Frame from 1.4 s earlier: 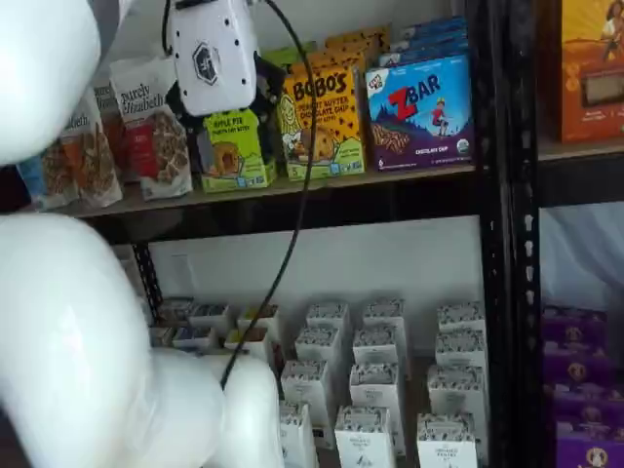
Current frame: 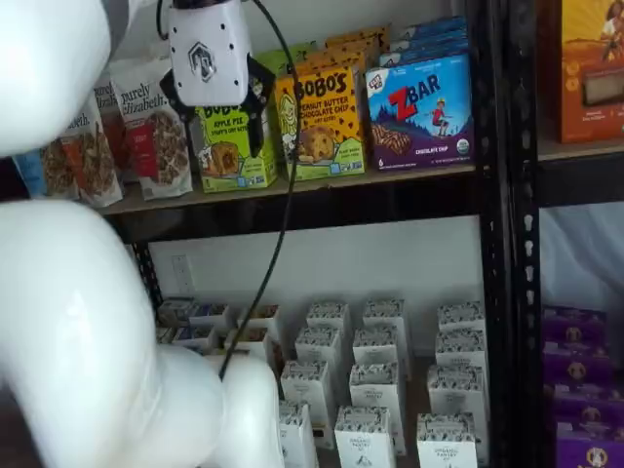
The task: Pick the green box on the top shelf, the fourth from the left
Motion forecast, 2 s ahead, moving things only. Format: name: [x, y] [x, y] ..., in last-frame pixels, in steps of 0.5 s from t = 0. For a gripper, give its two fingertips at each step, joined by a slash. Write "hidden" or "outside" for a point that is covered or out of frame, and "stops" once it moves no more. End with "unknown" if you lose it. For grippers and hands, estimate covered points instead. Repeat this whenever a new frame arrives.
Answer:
white gripper with black fingers: [194, 164]/[255, 157] [196, 153]/[253, 145] [196, 145]/[249, 137] [203, 128]/[254, 121] [209, 116]/[258, 109]

